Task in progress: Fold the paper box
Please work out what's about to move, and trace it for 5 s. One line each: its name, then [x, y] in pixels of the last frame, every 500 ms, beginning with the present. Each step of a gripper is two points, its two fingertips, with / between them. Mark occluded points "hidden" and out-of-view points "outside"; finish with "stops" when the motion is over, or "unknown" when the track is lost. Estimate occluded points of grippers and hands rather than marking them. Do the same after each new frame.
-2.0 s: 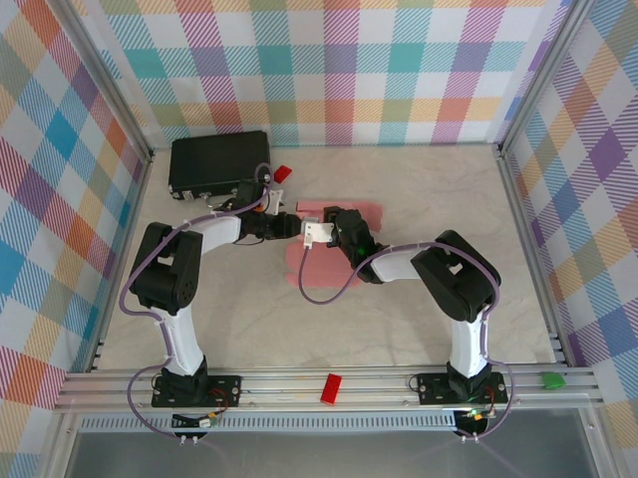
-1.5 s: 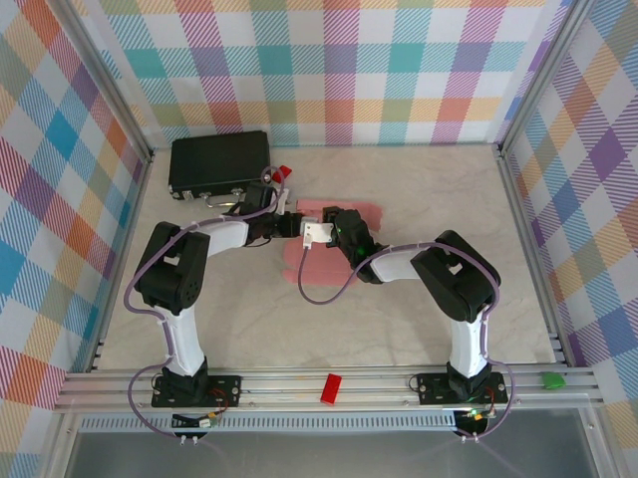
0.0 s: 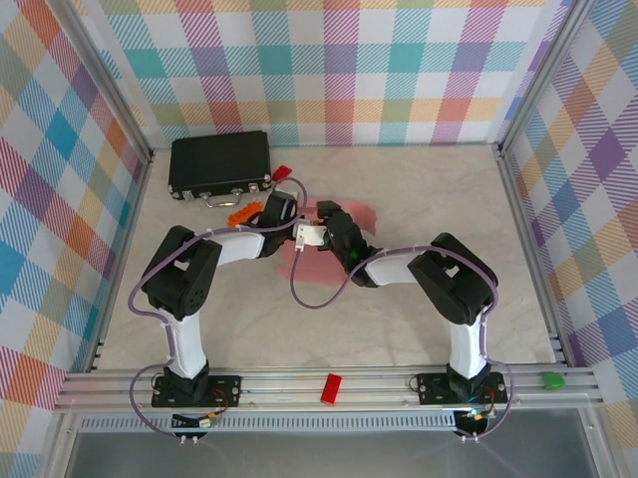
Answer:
pink paper box: [319, 240] [307, 252] [302, 257] [302, 256] [301, 257] [302, 258] [303, 257] [304, 255] [304, 256] [306, 252] [308, 248]
robot's left gripper: [295, 222]/[296, 222] [278, 235]/[279, 235] [271, 241]/[272, 241] stops
robot's right gripper: [316, 221]/[319, 205] [319, 211]/[336, 186] [379, 212]/[399, 201] [360, 219]/[375, 208] [346, 235]/[357, 223] [336, 244]/[344, 231] [328, 240]/[336, 230] [324, 236]/[333, 228] [319, 238]/[328, 229] [317, 230]/[325, 224] [314, 222]/[322, 216]

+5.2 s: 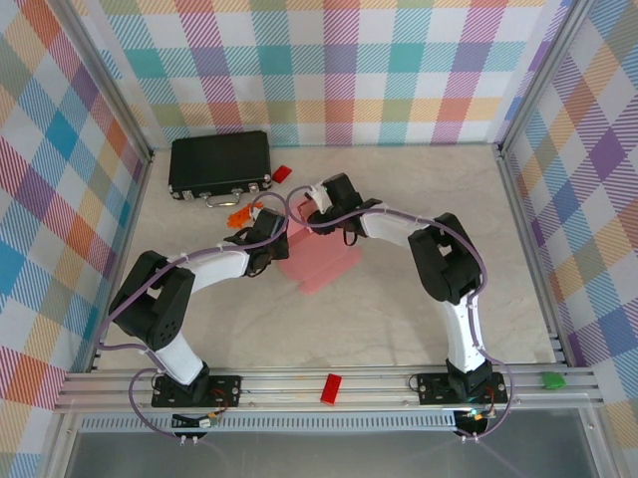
robot's right gripper: [312, 222]/[321, 215] [313, 218]/[317, 215] [310, 226]/[322, 218] [314, 240]/[329, 229] [321, 247]/[338, 230] [344, 239]/[362, 224] [349, 233]/[366, 224] [337, 233]/[350, 225] [330, 238]/[339, 232] [321, 243]/[332, 233] [325, 240]/[337, 228]

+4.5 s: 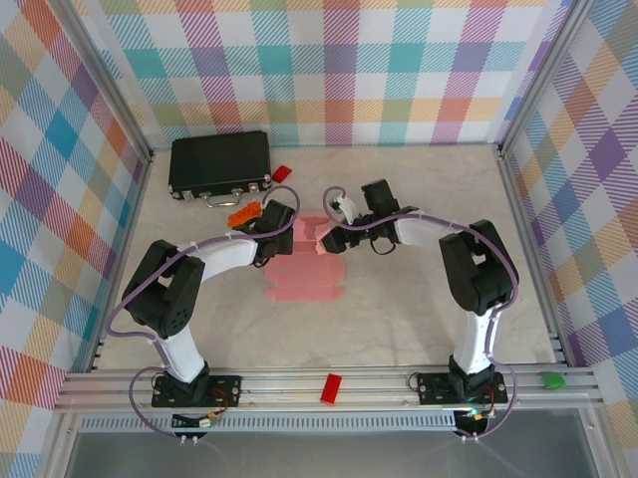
robot's right gripper: [321, 244]/[332, 233] [325, 240]/[337, 228] [330, 239]/[337, 232] [328, 236]/[336, 230] [325, 235]/[334, 228] [325, 232]/[333, 227] [326, 227]/[331, 224] [328, 223]/[332, 221] stops

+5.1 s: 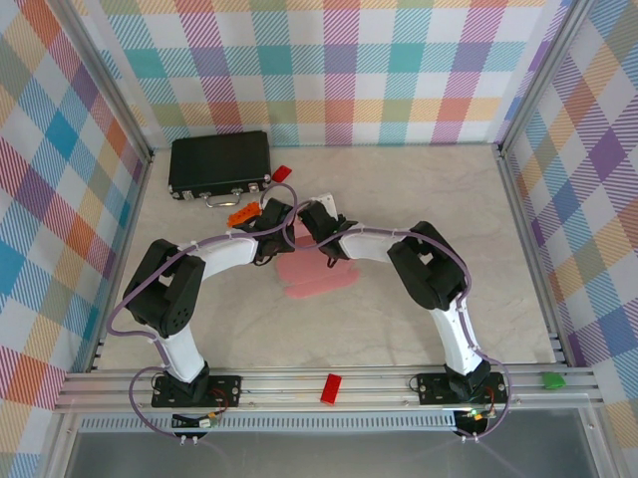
pink paper box: [310, 252] [310, 253] [311, 252] [317, 245] [323, 238] [329, 232] [332, 231] [334, 231] [336, 230] stops
robot's left gripper: [281, 239]/[282, 239] [281, 239]/[282, 239] [281, 239]/[282, 239] [280, 239]/[280, 239] [281, 236]/[282, 236] [294, 252]/[294, 251] [301, 254]/[302, 254] [304, 255]/[304, 255] [305, 257]/[307, 252] [295, 262]/[308, 238] [275, 231]/[300, 219]
robot's right gripper: [331, 224]/[338, 222] [326, 232]/[343, 225] [320, 240]/[347, 229] [329, 236]/[358, 226] [362, 238]/[390, 239] [363, 240]/[384, 246] [362, 245]/[374, 251] [362, 236]/[366, 238] [364, 235]/[365, 236] [369, 229]/[370, 229] [372, 226]/[372, 226]

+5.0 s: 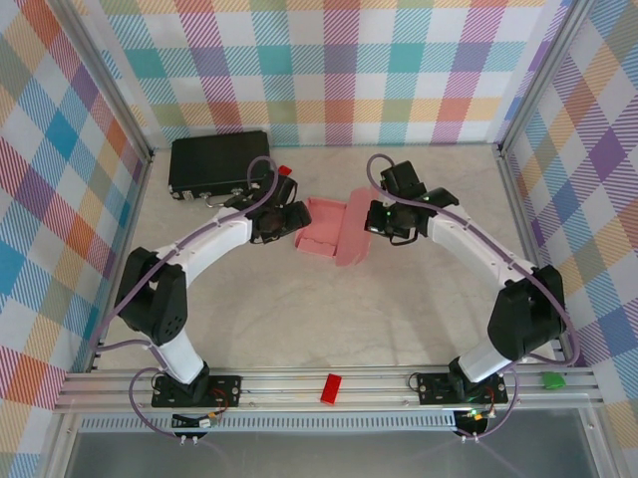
pink paper box: [336, 226] [334, 226] [335, 224] [340, 223] [350, 221] stops
robot's left gripper: [276, 230]/[301, 219] [285, 228]/[304, 222] [298, 229]/[311, 224] [309, 250]/[322, 245] [307, 244]/[325, 237] [283, 200]/[289, 198] [298, 215]/[301, 214] [304, 236]/[307, 235] [309, 252]/[312, 251] [322, 262]/[326, 261] [313, 260]/[317, 259]
robot's right gripper: [372, 226]/[372, 226] [370, 223]/[370, 224] [362, 214]/[368, 215] [355, 204]/[366, 206] [362, 188]/[386, 188] [391, 228]/[412, 229] [384, 273]/[395, 275] [375, 264]/[385, 266] [376, 251]/[387, 252] [381, 244]/[392, 245] [382, 239]/[393, 240]

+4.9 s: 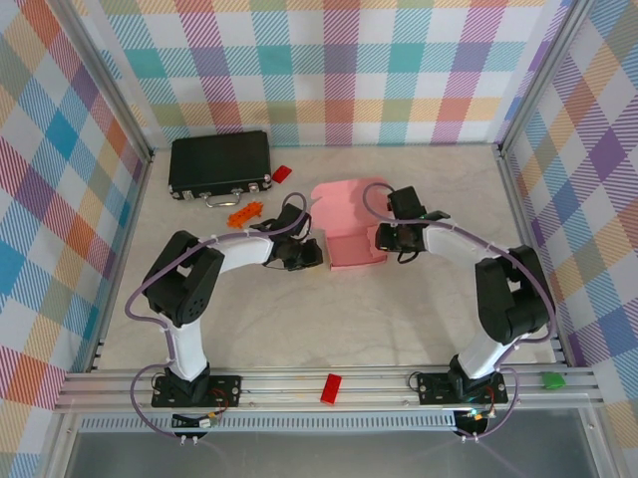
robot's right gripper: [382, 242]/[393, 242] [379, 241]/[389, 242] [378, 245]/[384, 246] [379, 246]/[384, 247] [379, 250]/[386, 250] [381, 254]/[389, 254] [383, 260]/[392, 259] [387, 263]/[392, 262] [388, 262]/[390, 262] [387, 261]/[392, 260] [380, 258]/[390, 256]

